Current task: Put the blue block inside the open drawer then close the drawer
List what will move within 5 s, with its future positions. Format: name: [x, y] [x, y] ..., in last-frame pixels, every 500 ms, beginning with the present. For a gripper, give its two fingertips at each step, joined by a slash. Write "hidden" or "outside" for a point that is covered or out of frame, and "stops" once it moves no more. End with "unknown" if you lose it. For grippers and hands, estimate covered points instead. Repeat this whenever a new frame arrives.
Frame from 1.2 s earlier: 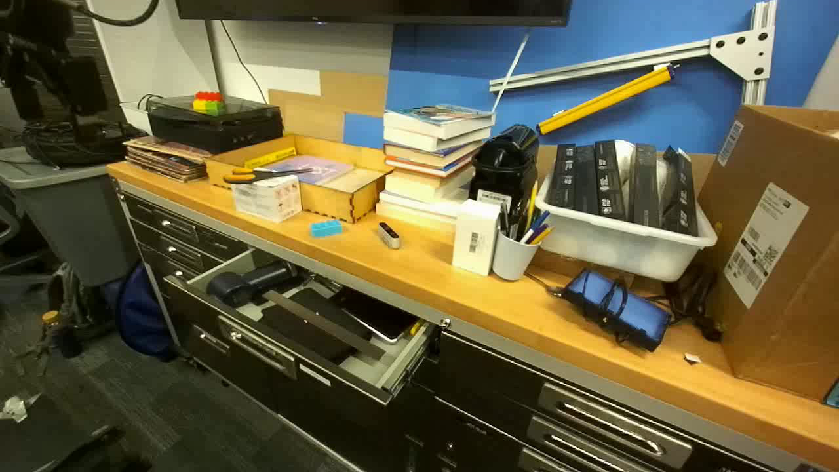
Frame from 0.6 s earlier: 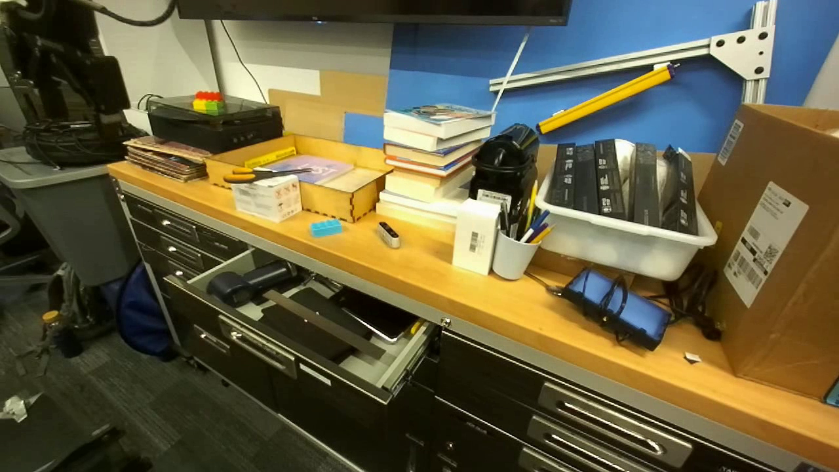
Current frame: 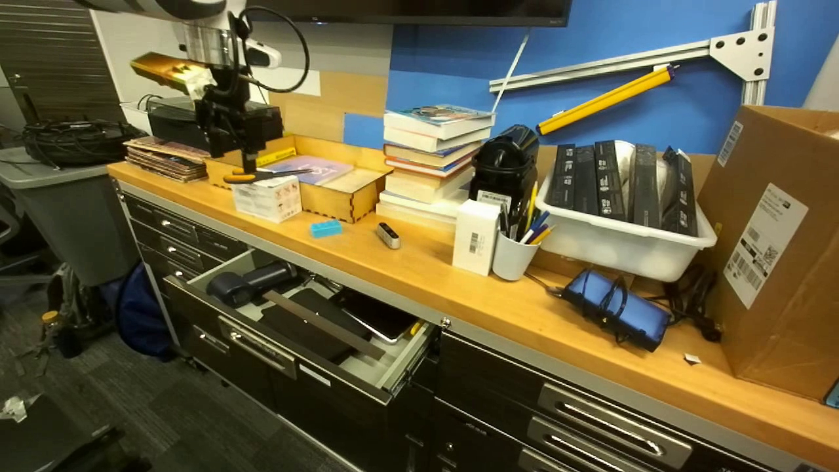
blue block: [325, 228] [325, 228] [325, 228] [325, 228] [325, 228] [321, 229] [308, 246] [291, 276] [302, 312] stops
gripper: [251, 171]/[220, 158] [307, 201]/[285, 190] [337, 209]/[317, 197] [333, 220]/[316, 206] [335, 237]/[322, 224] [335, 234]/[330, 228] [315, 243]/[311, 237] [299, 283]/[298, 274] [306, 308]/[306, 293] [275, 312]/[274, 284] [217, 362]/[222, 327]

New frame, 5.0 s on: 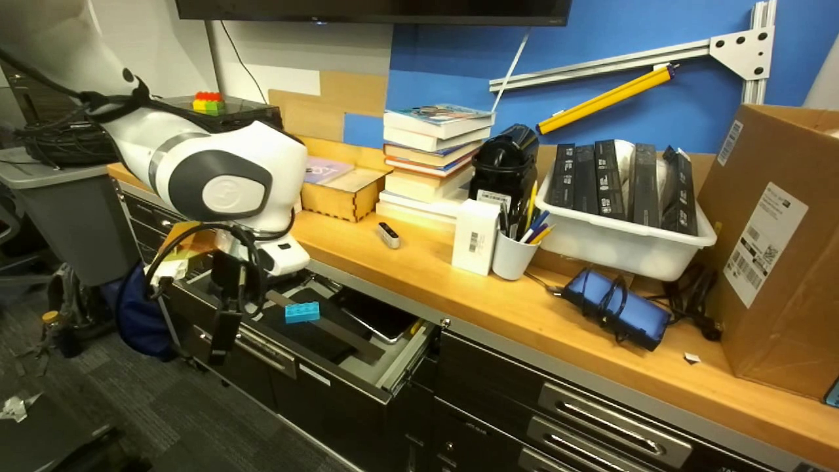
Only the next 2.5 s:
black drawer with metal handle: [305, 323] [311, 318] [318, 314] [327, 310] [336, 305] [341, 303]
gripper: [217, 362]/[222, 327] [246, 363]/[248, 342] [271, 329]/[271, 329] [306, 302]/[306, 301] [309, 294]/[308, 292] [269, 231]/[262, 217]

